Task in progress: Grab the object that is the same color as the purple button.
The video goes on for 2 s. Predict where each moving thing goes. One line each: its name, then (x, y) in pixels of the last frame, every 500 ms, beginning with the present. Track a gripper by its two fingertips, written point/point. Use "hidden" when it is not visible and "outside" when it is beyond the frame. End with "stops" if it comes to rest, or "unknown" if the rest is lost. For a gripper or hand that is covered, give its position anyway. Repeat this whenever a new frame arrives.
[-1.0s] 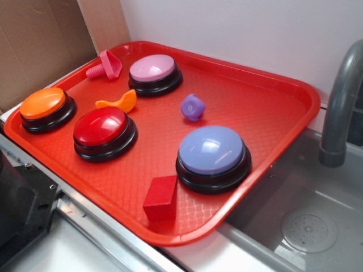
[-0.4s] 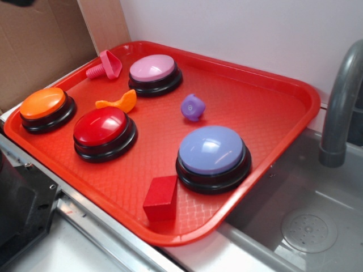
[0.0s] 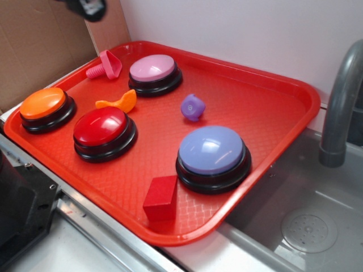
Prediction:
robot's right gripper: outside/(95, 10) (139, 42)/(169, 54) (168, 82)/(199, 93) (179, 106)/(211, 120) (178, 110)/(203, 121)

